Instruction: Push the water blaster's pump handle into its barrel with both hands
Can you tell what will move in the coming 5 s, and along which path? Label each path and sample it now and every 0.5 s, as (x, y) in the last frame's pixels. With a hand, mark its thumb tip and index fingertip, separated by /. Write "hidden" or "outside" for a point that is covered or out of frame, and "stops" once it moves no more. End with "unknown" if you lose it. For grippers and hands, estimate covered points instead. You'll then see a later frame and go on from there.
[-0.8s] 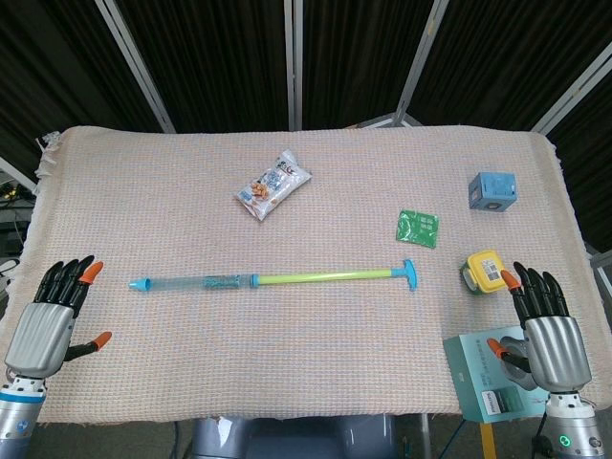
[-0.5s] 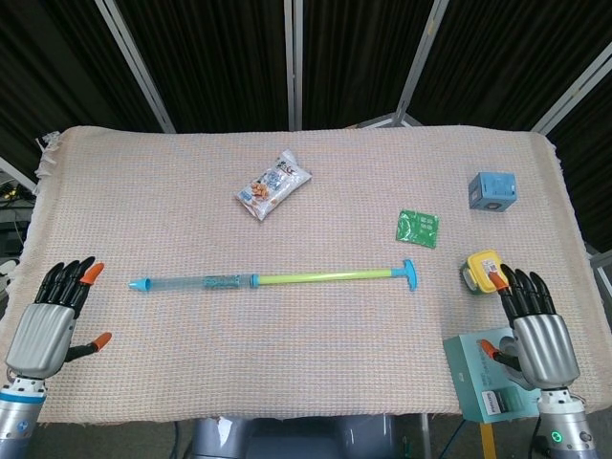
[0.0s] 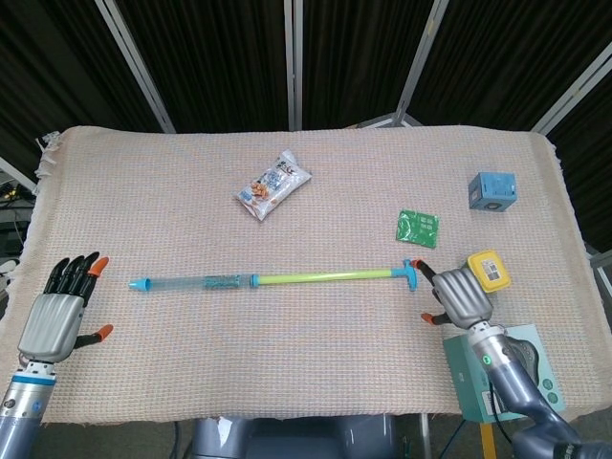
green and blue water blaster: (274, 279) (274, 279) (274, 279) (273, 280) (272, 282) (276, 283) (278, 283) (280, 281) (282, 275) (285, 274) (290, 276)
left robot hand: (111, 327)/(107, 259) (111, 325)/(108, 257) (111, 323)/(108, 256) (113, 320)/(109, 253) (124, 307)/(124, 250) (143, 293)/(149, 259) (153, 294)/(159, 269) (160, 292)/(164, 272) (169, 283)/(172, 267) (193, 282)/(196, 266) (220, 284)/(223, 268)
right robot hand: (423, 316)/(412, 263) (399, 295)/(391, 264) (384, 281)/(377, 265) (384, 281)/(377, 267) (384, 282)/(379, 270) (388, 283)/(384, 272) (391, 283)/(387, 272) (392, 281)/(388, 270) (388, 278)/(385, 267) (370, 280)/(366, 268) (350, 281)/(346, 270)

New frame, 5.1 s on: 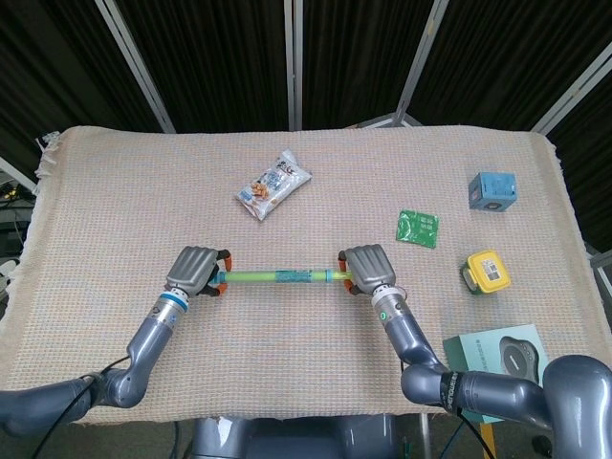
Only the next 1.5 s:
green and blue water blaster: (291, 276) (294, 279) (302, 270) (306, 264)
left robot hand: (226, 285)/(229, 269) (229, 284)/(235, 265) (203, 284)/(207, 237) (152, 297)/(149, 229)
right robot hand: (346, 281)/(342, 271) (343, 289)/(337, 269) (363, 288)/(350, 243) (418, 290)/(408, 226)

